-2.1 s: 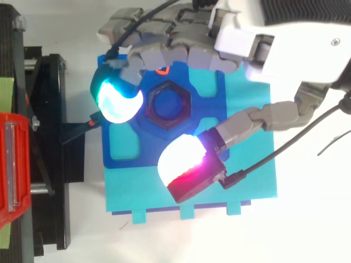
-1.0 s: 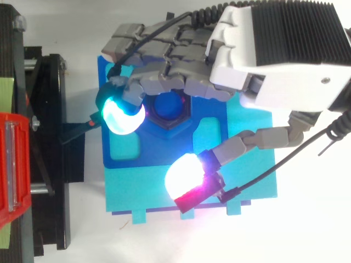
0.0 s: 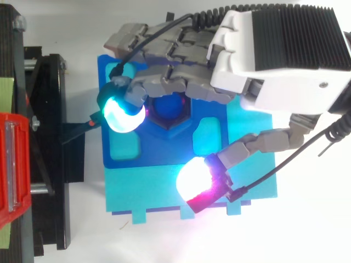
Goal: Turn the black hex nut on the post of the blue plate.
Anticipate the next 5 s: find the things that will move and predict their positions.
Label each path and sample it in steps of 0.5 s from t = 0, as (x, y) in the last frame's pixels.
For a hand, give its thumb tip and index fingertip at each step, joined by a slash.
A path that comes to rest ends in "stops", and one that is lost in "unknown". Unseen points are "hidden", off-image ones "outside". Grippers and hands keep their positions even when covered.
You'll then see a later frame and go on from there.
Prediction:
five-fingered robot hand: (185, 184)/(124, 121) (175, 178)/(125, 109) (173, 173)/(127, 103) (175, 166)/(130, 99) (168, 157)/(129, 96) (158, 152)/(123, 96) (145, 164)/(107, 107) (144, 166)/(106, 108) (149, 165)/(112, 107) (159, 163)/(123, 103) (168, 158)/(133, 98)

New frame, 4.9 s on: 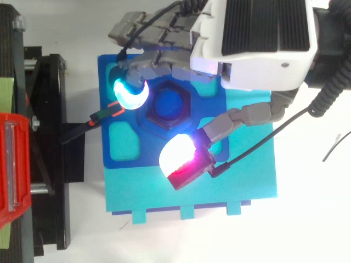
five-fingered robot hand: (167, 161)/(132, 99) (171, 150)/(137, 93) (176, 140)/(142, 86) (181, 131)/(147, 80) (192, 128)/(156, 77) (201, 130)/(164, 77) (209, 139)/(172, 80) (212, 151)/(171, 83) (218, 156)/(175, 85) (222, 156)/(179, 85) (228, 156)/(189, 88)

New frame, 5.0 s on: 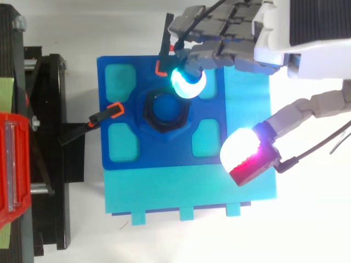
five-fingered robot hand: (228, 156)/(189, 88) (241, 155)/(204, 88) (233, 160)/(189, 85) (204, 176)/(148, 90) (182, 200)/(129, 113) (169, 205)/(120, 122) (171, 184)/(128, 110) (174, 169)/(129, 98) (179, 164)/(128, 94) (185, 157)/(126, 91) (181, 162)/(120, 94)

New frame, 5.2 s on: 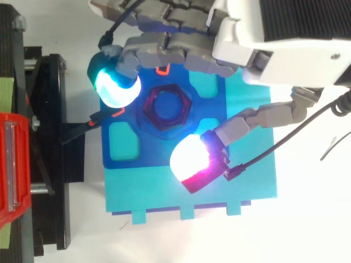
five-fingered robot hand: (179, 163)/(118, 95) (167, 171)/(111, 108) (169, 182)/(111, 120) (175, 179)/(120, 121) (155, 184)/(105, 119) (158, 182)/(112, 118) (161, 176)/(120, 114) (161, 169)/(128, 108) (166, 158)/(134, 101) (170, 148)/(139, 93) (174, 137)/(144, 83)

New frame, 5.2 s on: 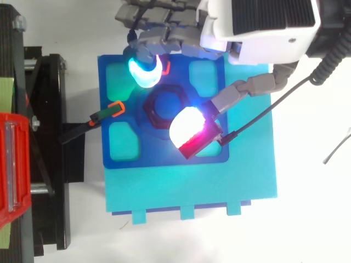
five-fingered robot hand: (177, 132)/(146, 78) (185, 132)/(152, 76) (192, 135)/(148, 74) (181, 142)/(118, 84) (158, 153)/(95, 102) (154, 157)/(102, 110) (171, 160)/(111, 124) (172, 165)/(114, 121) (179, 161)/(120, 115) (178, 162)/(116, 116) (180, 167)/(115, 123)

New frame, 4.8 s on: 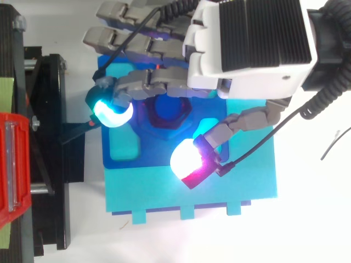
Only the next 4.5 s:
five-fingered robot hand: (178, 163)/(114, 117) (181, 170)/(117, 128) (184, 168)/(120, 122) (185, 173)/(124, 122) (185, 178)/(131, 122) (185, 175)/(135, 118) (186, 165)/(136, 109) (191, 152)/(140, 97) (201, 145)/(147, 89) (213, 144)/(157, 82)

